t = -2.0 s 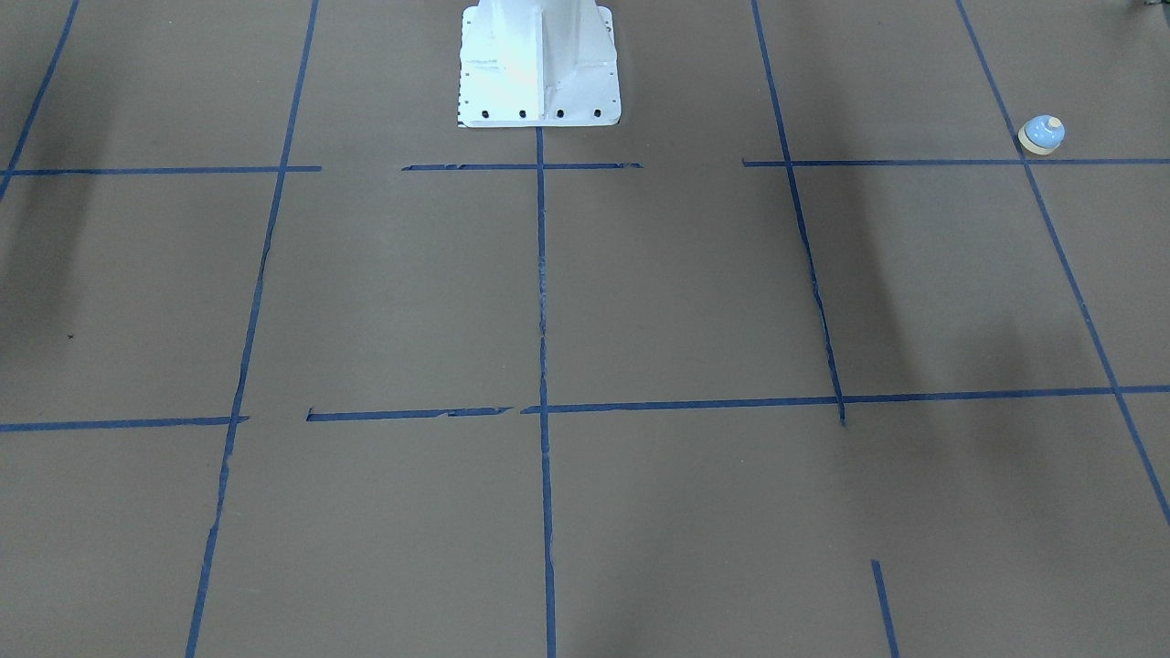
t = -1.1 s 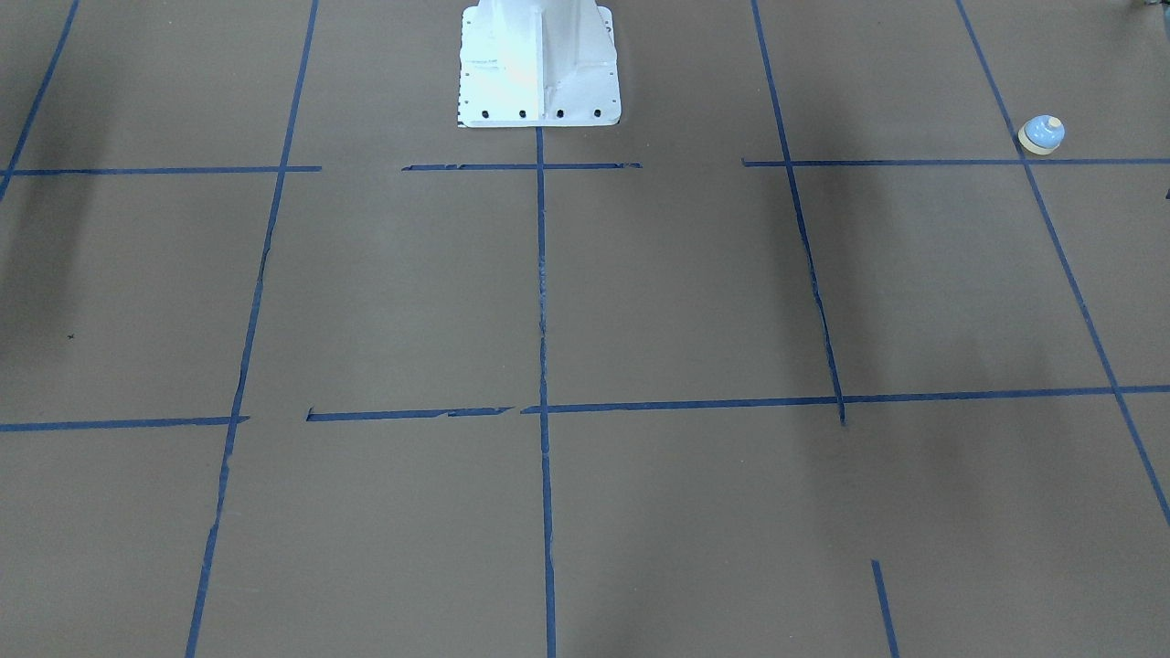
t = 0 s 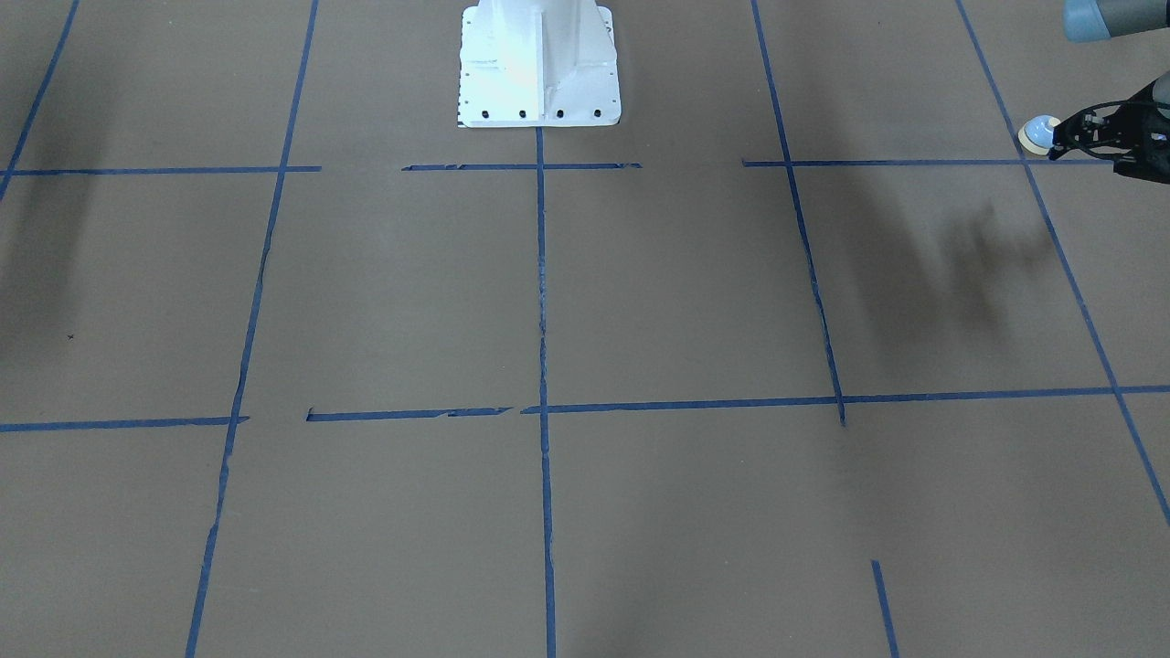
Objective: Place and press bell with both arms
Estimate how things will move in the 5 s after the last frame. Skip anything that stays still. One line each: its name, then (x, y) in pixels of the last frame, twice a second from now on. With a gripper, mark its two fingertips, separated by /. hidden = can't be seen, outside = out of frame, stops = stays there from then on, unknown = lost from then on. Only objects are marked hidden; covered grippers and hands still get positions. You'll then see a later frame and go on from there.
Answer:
small light-blue bell: (1042, 135) (1042, 135) (1042, 135) (1040, 138) (1035, 144) (993, 167) (918, 207) (843, 247) (749, 300) (649, 358) (569, 409)
robot's left gripper: (1114, 168)/(1056, 157) (1077, 139)/(1027, 126) (1074, 132)/(1024, 120) (1068, 131)/(1026, 120) (1057, 135)/(1024, 125) (1071, 157)/(1034, 146) (1040, 211)/(1000, 206) (890, 244)/(852, 241) (740, 269)/(699, 272) (644, 328)/(602, 337) (583, 391)/(541, 403)

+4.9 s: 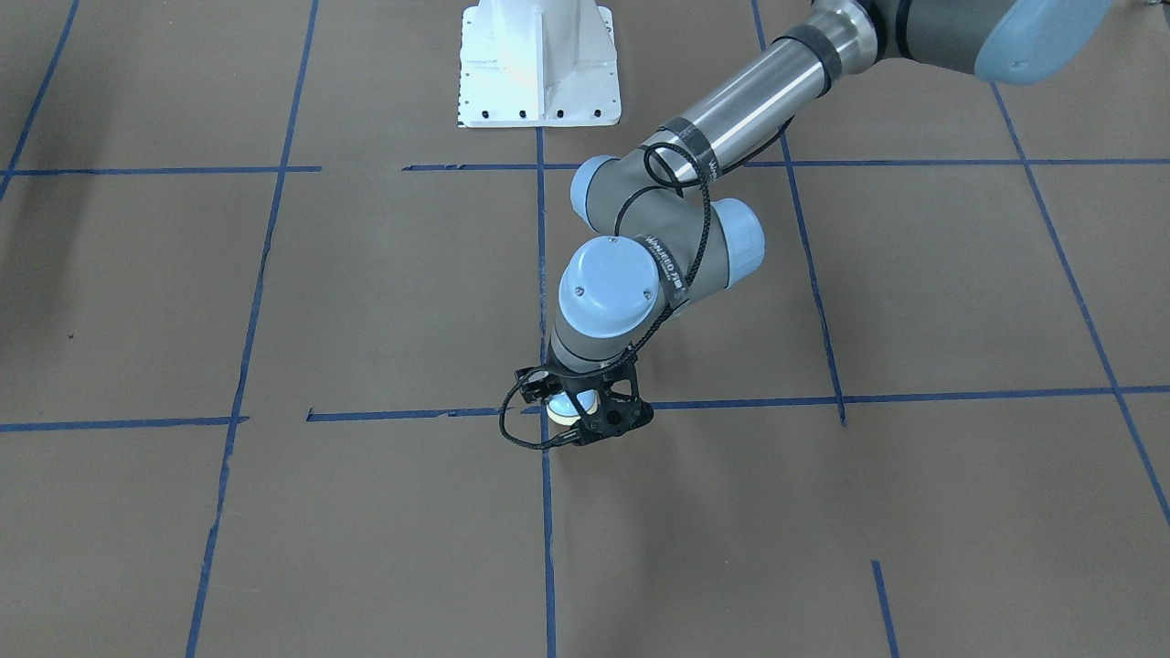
small light-blue bell: (570, 404) (562, 425) stops
robot's left gripper: (590, 382)/(548, 394) (584, 394)/(527, 410) (596, 392)/(531, 409) (724, 386)/(655, 391) (929, 320)/(858, 310) (1146, 261)/(1071, 254) outside/(1153, 192) outside/(1158, 183) stops
robot's right gripper: outside outside outside outside (118, 318)/(38, 336) (391, 348)/(315, 358) (542, 391)/(468, 394) (573, 422)/(560, 422) (572, 430)/(572, 430) (565, 430)/(565, 430) (581, 425)/(581, 425)

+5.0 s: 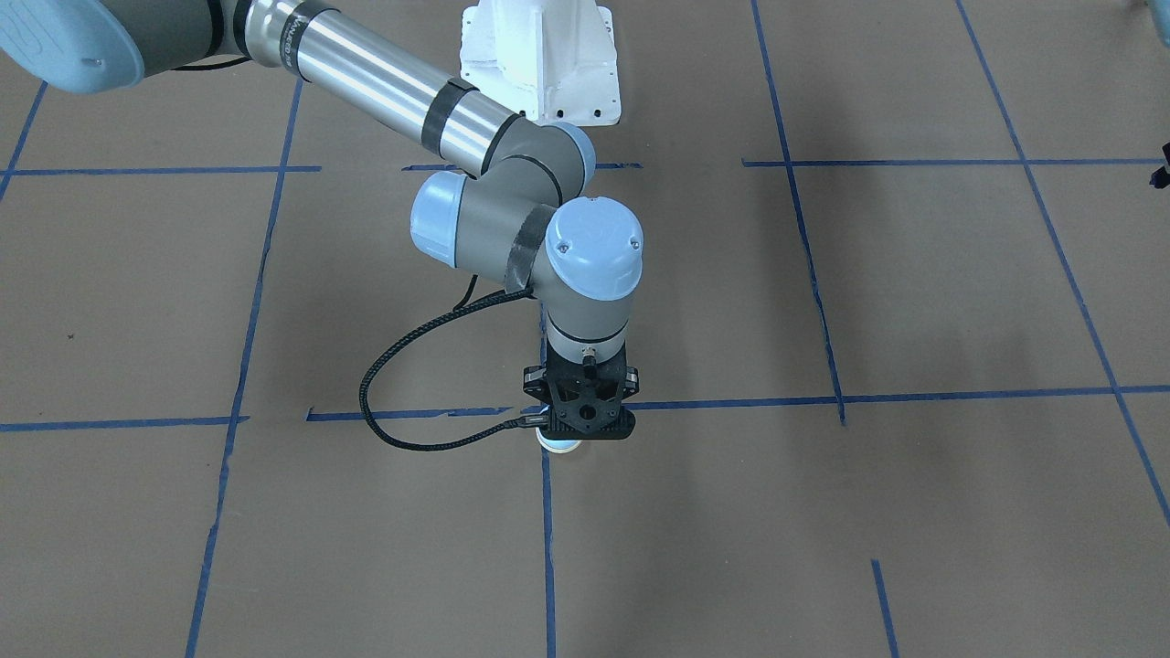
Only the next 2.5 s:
robot's right gripper: (582, 425)/(582, 425) (579, 434)/(560, 434) (416, 428)/(332, 440) (117, 355)/(25, 384) outside outside

